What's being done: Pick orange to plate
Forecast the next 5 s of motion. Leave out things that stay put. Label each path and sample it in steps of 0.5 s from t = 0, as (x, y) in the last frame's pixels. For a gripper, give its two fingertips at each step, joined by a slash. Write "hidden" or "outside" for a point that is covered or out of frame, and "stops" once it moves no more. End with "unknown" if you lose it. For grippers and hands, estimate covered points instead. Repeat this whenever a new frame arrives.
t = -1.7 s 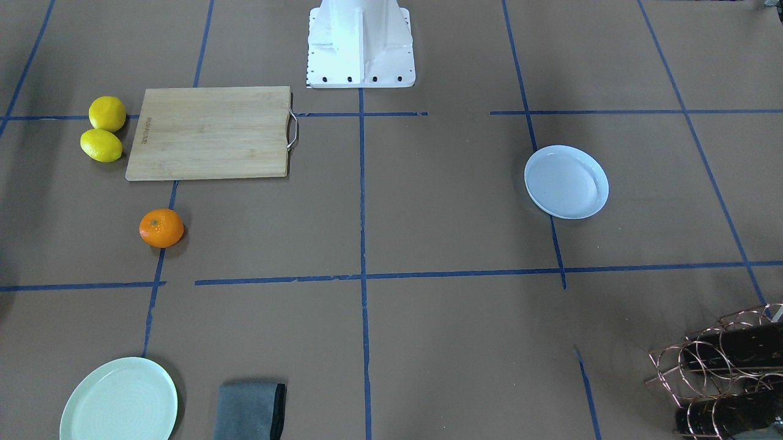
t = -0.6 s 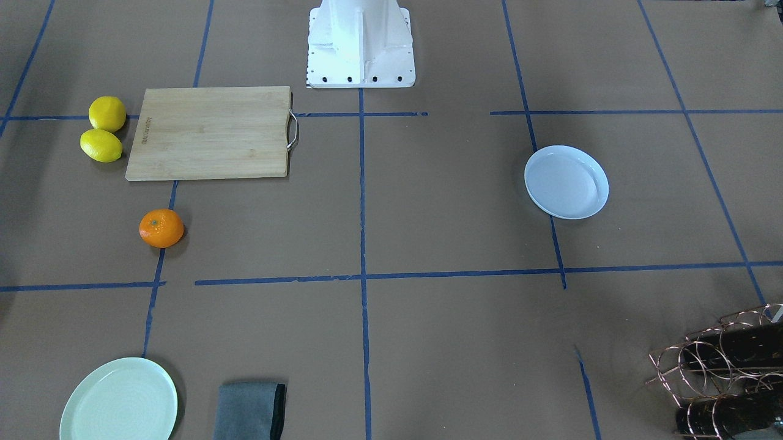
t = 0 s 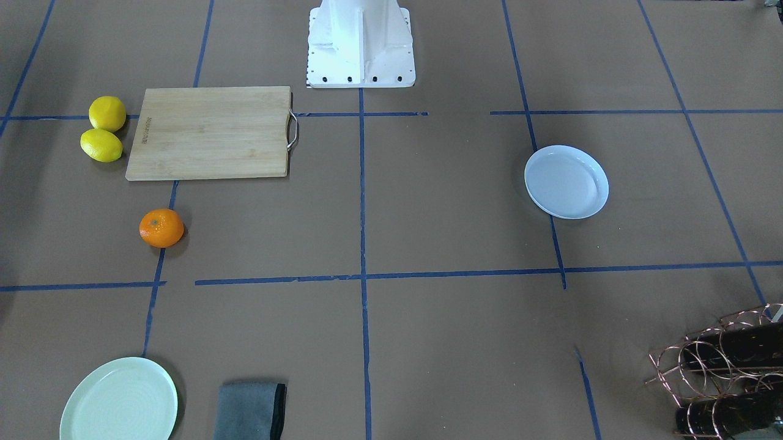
pale blue plate: (566, 182) (566, 182) (566, 182) (566, 182) (561, 182) (554, 181) (529, 183) (494, 188) (421, 210) (359, 229) (356, 230)
robot's left gripper: outside (751, 190)/(704, 175) (655, 194)/(615, 187) (620, 190)/(589, 186) (607, 191)/(588, 189) (593, 188)/(592, 188) (568, 183)/(567, 182) (494, 213)/(494, 213) (410, 232)/(409, 232) (401, 231)/(396, 230) (452, 225)/(415, 218)

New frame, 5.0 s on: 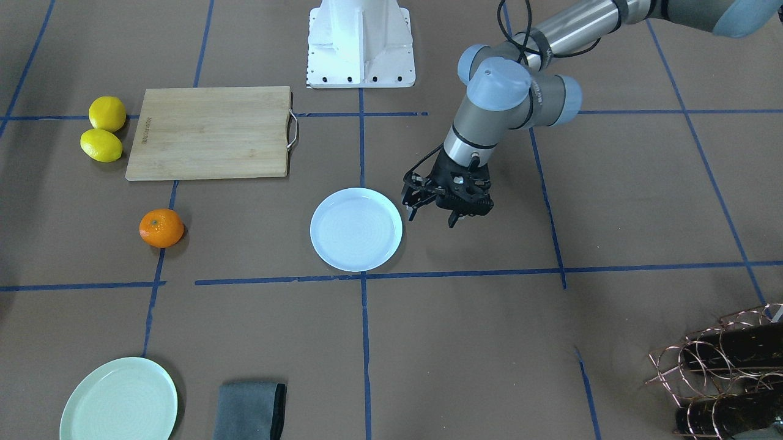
orange: (161, 227) (161, 227) (161, 227) (161, 227) (161, 227) (161, 227) (161, 227) (161, 227) (192, 225) (250, 222) (307, 218)
robot's left gripper: (447, 226)/(411, 220) (598, 200)/(551, 188) (771, 180)/(721, 172) outside outside stops
robot's right gripper: outside outside outside (28, 190)/outside (93, 200)/(37, 222) (164, 208)/(113, 224) (180, 227)/(130, 240) (184, 229)/(135, 242) (182, 231)/(135, 243) (208, 229)/(169, 240) (312, 215)/(273, 222)

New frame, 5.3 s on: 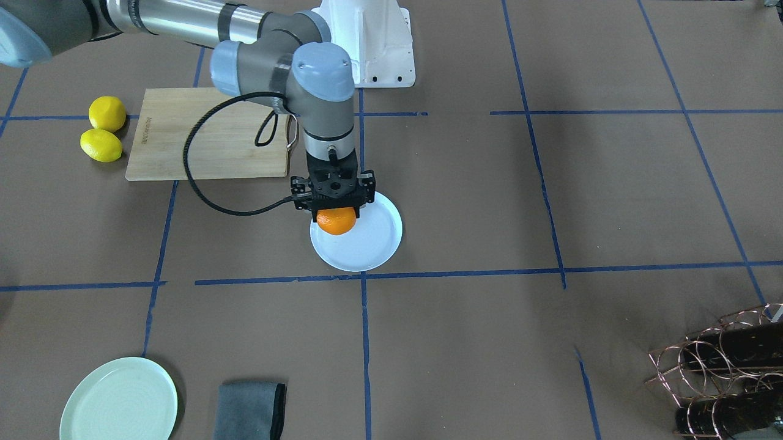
orange: (336, 216) (351, 217) (354, 221) stops
robot's right gripper: (356, 217)/(318, 222) (381, 222)/(346, 224) (377, 227)/(341, 228) (382, 226)/(338, 228) (353, 242)/(303, 250) (185, 263)/(123, 286) outside outside outside outside outside

